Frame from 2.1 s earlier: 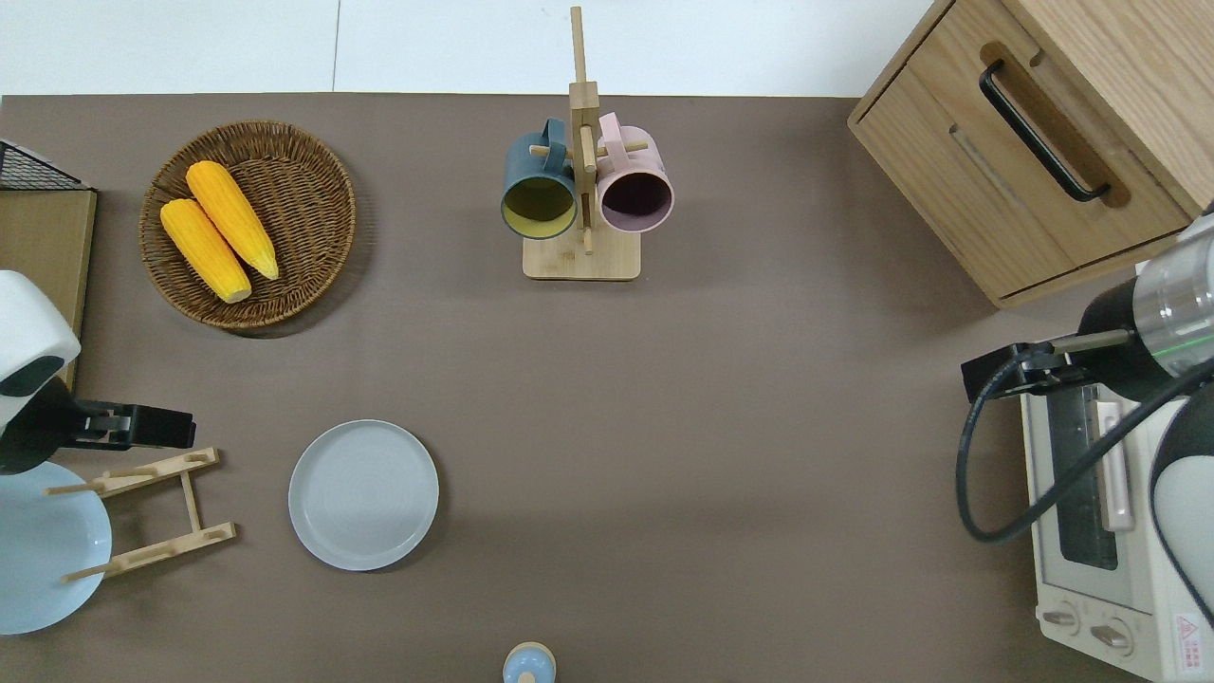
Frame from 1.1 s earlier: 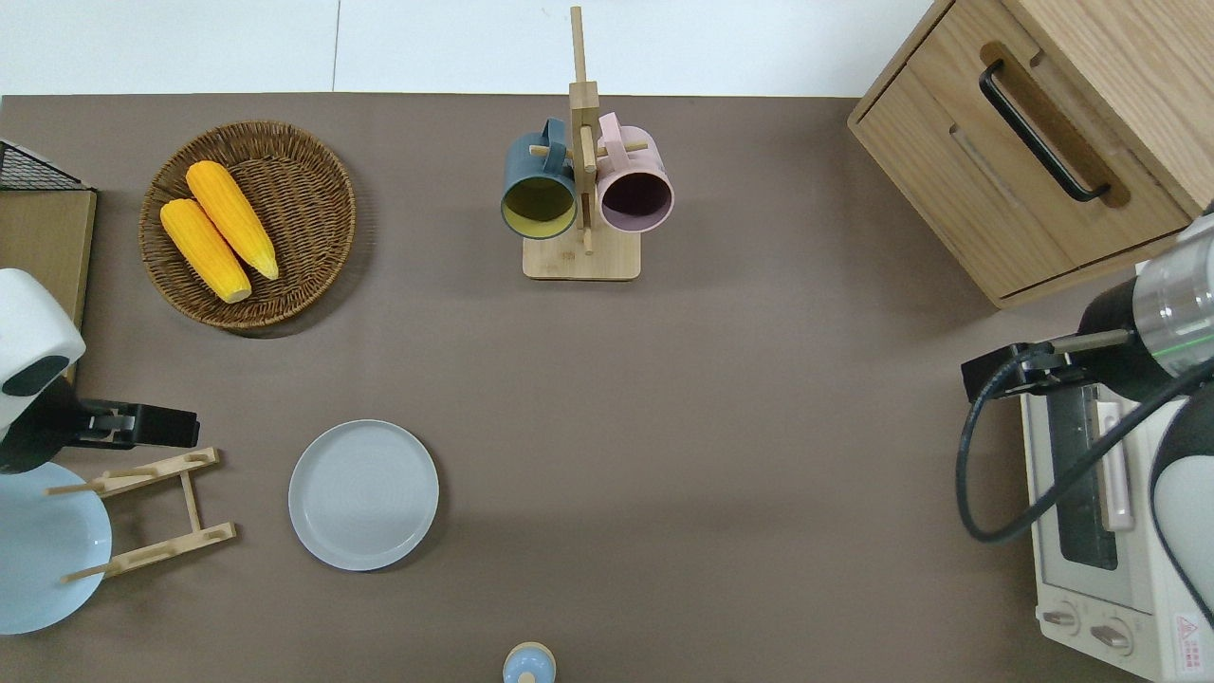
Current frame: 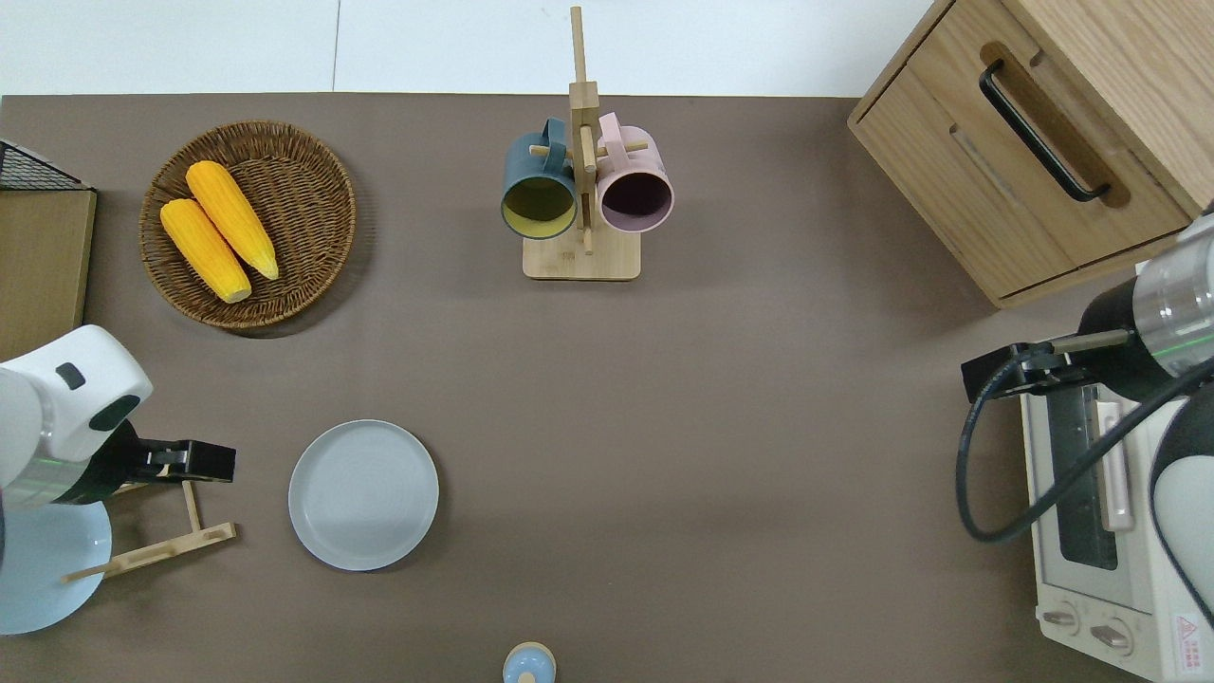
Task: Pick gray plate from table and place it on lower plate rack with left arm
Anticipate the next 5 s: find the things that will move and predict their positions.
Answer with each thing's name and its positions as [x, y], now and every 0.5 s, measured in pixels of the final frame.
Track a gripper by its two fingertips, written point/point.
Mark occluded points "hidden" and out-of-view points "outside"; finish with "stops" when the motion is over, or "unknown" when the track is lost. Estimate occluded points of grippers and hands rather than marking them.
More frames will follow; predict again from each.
gray plate: [364, 495] [364, 495] [364, 495] [364, 495] [364, 495] [364, 495] [359, 485] [354, 474] [346, 464] [323, 455] [300, 446]
robot's left gripper: [225, 471]/[134, 474] [263, 479]/[181, 484] [291, 489]/[217, 495] [305, 498]/[234, 506] [315, 494]/[247, 502] [314, 492]/[269, 497] [298, 492]/[293, 493] [293, 487]/[291, 488] [273, 467]/[270, 467] [243, 456]/[240, 457] [211, 450]/[207, 451]

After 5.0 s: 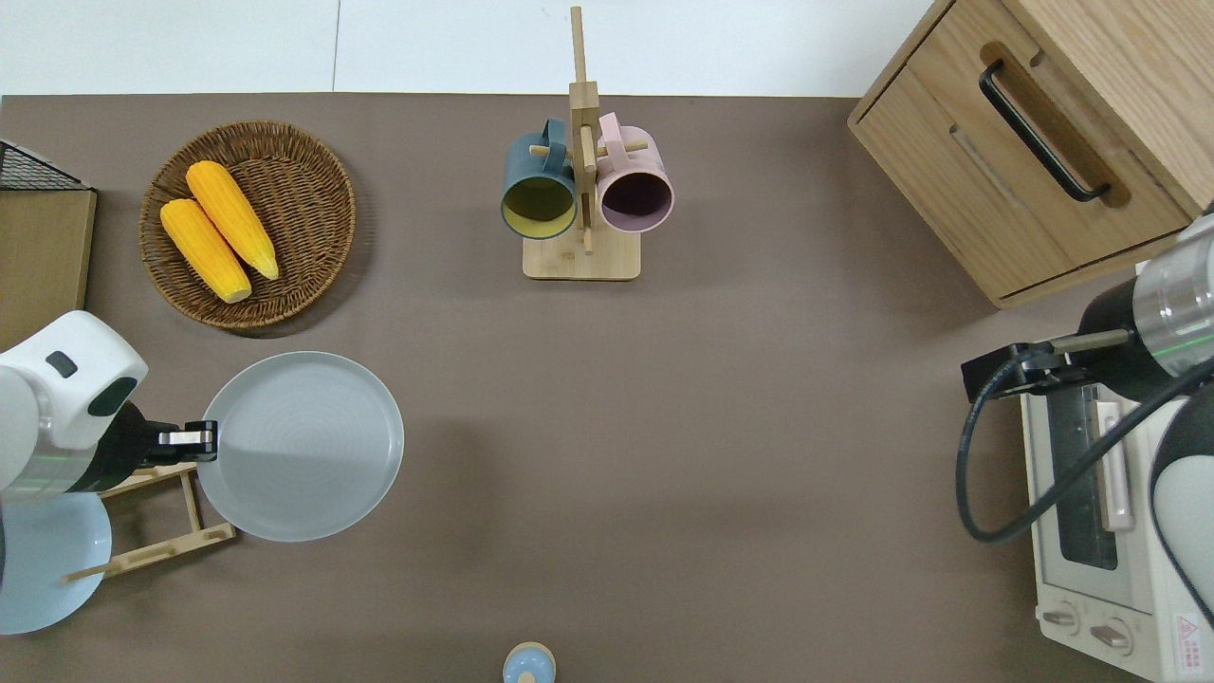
gray plate: [300, 446] [285, 454] [204, 484] [118, 499] [93, 505] hidden hidden hidden hidden hidden hidden
robot's left gripper: [211, 450]/[207, 451] [197, 457]/[193, 458] [103, 484]/[99, 484] outside outside outside outside [18, 530]/[13, 531] [63, 526]/[59, 526] [64, 521]/[60, 521] [100, 512]/[38, 516]

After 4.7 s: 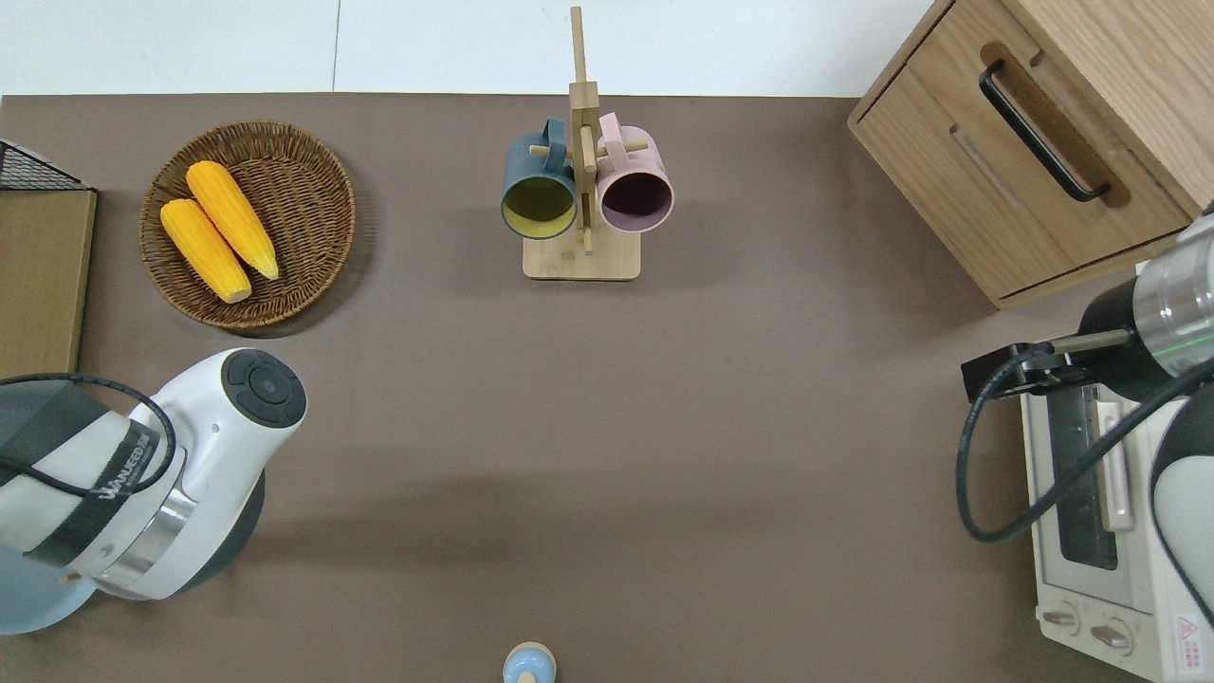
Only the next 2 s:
robot's left gripper: [74, 516]/[55, 517] [108, 510]/[31, 515] [140, 501]/[36, 509] [164, 468]/[50, 472] [182, 428]/[72, 441]

